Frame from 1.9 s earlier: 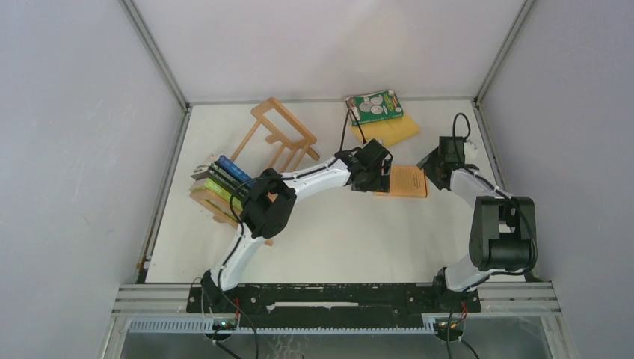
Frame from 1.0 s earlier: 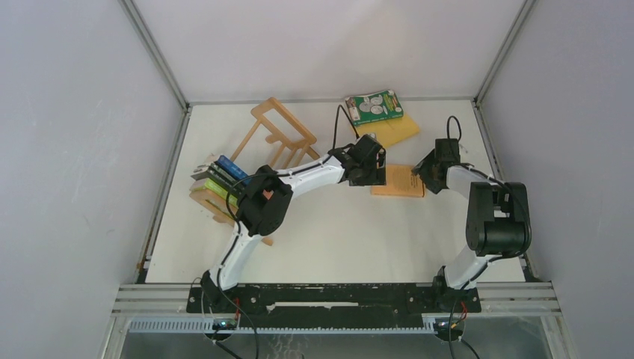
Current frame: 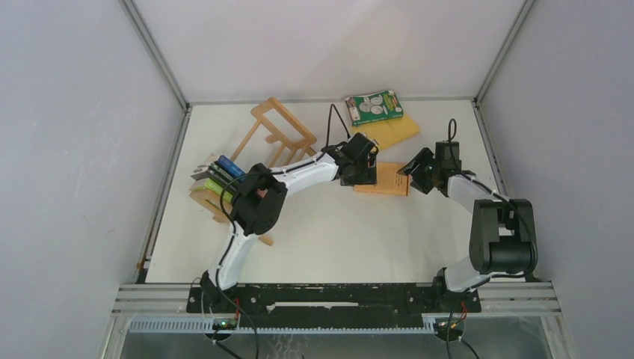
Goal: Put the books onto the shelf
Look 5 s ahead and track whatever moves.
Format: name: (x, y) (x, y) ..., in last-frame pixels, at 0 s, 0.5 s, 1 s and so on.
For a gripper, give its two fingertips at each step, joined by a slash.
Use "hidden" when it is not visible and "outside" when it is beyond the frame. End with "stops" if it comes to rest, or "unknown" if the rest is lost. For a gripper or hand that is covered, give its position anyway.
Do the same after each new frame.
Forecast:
orange book: (381, 178) (382, 176) (383, 175) (386, 175) (389, 175) (391, 176) (392, 179) stops
robot's left gripper: (357, 185)/(375, 184) (357, 171)/(377, 170) (360, 163)/(379, 161) (364, 159)/(383, 156) (380, 152)/(397, 149) (393, 156)/(409, 154) (393, 164)/(407, 163) (397, 175)/(411, 174) (400, 190)/(413, 190) (395, 189)/(410, 189) (392, 175)/(408, 174)
robot's right gripper: (398, 172)/(409, 183) (395, 172)/(406, 183) (388, 183)/(399, 194) (382, 189)/(393, 200) (378, 190)/(388, 201) (378, 190)/(388, 201) (382, 195)/(394, 205) (390, 197)/(404, 207) (395, 200)/(407, 212) (392, 198)/(404, 210) (389, 196)/(400, 208)

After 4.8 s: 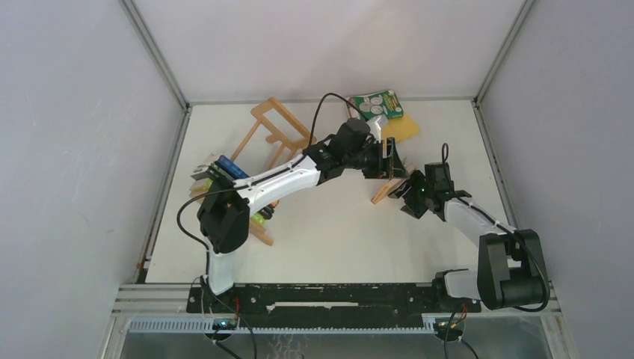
orange book: (392, 181) (393, 182) (394, 182) (394, 182) (394, 182) (392, 180) (391, 179) (391, 179) (388, 179) (388, 178) (391, 166)
robot's left gripper: (393, 177)/(408, 176) (392, 175)/(408, 174) (393, 173)/(408, 172) (391, 169)/(408, 168) (356, 170)/(374, 176) (359, 181)/(377, 190) (364, 180)/(383, 192) (373, 179)/(392, 191) (379, 166)/(392, 172) (387, 166)/(390, 167) (387, 149)/(391, 150)
robot's right gripper: (390, 195)/(401, 207) (389, 195)/(400, 208) (389, 196)/(400, 208) (389, 196)/(400, 208) (391, 196)/(402, 208) (391, 196)/(402, 208) (390, 190)/(401, 202) (388, 191)/(399, 203) (391, 191)/(402, 203) (396, 191)/(408, 203) (401, 189)/(416, 197)

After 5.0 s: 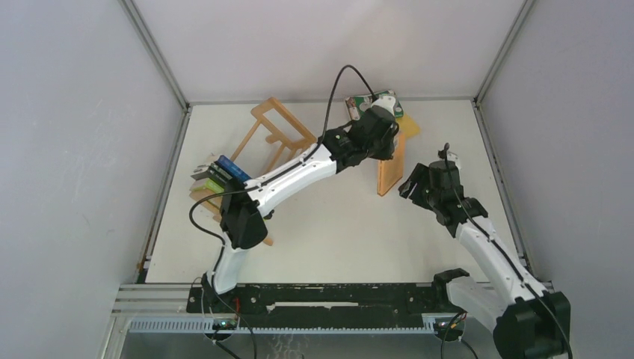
orange book: (391, 165) (380, 161) (371, 147) (363, 142) (350, 142) (313, 139) (267, 137) (260, 163) (257, 172) stops
robot's left gripper: (387, 147)/(391, 148) (374, 143)/(379, 143) (376, 148)/(381, 147) (373, 145)/(378, 144) (308, 122)/(331, 111) (252, 131)/(275, 115) (221, 141)/(241, 124) (213, 141)/(232, 123) stops
robot's right gripper: (401, 189)/(417, 196) (376, 177)/(395, 173) (369, 175)/(389, 168) (381, 168)/(386, 166) (366, 164)/(370, 162) (320, 145)/(325, 142) (272, 145)/(276, 142) (256, 170)/(259, 167) (252, 175)/(254, 172) (251, 180)/(255, 176) (252, 183)/(258, 174)

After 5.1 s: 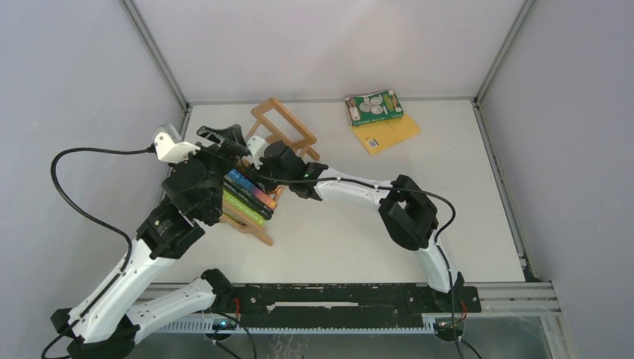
robot's left gripper: (216, 143)/(236, 125) (214, 143)/(233, 125) (219, 141)/(239, 123) (246, 115)/(270, 99) (323, 95)/(350, 88) (340, 116)/(360, 105) (348, 116)/(363, 101) (344, 107)/(355, 91) (341, 118)/(351, 100) (344, 113)/(352, 94) (345, 111)/(354, 92)
robot's right gripper: (253, 183)/(260, 175) (251, 181)/(258, 172) (259, 181)/(266, 171) (287, 154)/(297, 146) (353, 114)/(365, 112) (377, 116)/(387, 118) (389, 105)/(398, 109) (398, 101)/(406, 106) stops

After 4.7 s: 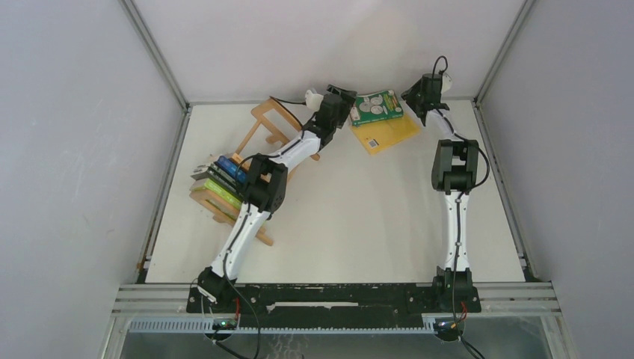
robot's left gripper: (344, 112)/(353, 93) (345, 113)/(354, 94) (337, 123)/(348, 104) (318, 122)/(330, 104) (305, 122)/(318, 103) (317, 90)/(332, 72) (353, 110)/(368, 94) (351, 121)/(363, 102) (347, 120)/(357, 100) (344, 118)/(354, 98) (337, 119)/(346, 99)
robot's right gripper: (404, 95)/(410, 102) (398, 99)/(404, 106) (395, 102)/(401, 109) (394, 105)/(400, 112) (393, 105)/(400, 113) (399, 87)/(407, 95) (401, 102)/(410, 110) (405, 103)/(414, 110) (405, 92)/(413, 100) stops

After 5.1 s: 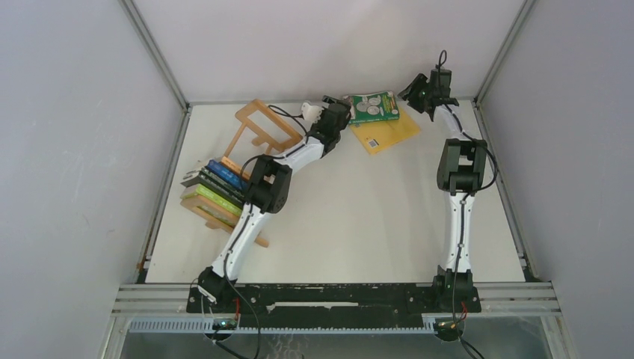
robot's left gripper: (336, 122)/(344, 102) (330, 120)/(338, 100) (322, 121)/(329, 101) (314, 122)/(320, 102) (309, 125)/(315, 105) (306, 123)/(314, 103) (330, 107)/(340, 87) (336, 121)/(345, 102) (340, 120)/(349, 101) stops
robot's right gripper: (402, 96)/(411, 103) (401, 96)/(409, 103) (400, 98)/(408, 105) (399, 99)/(407, 106) (397, 99)/(405, 106) (396, 99)/(405, 106) (399, 99)/(407, 106) (396, 101)/(404, 108) (394, 106)/(402, 113) (391, 107)/(398, 114) (388, 109)/(395, 116)

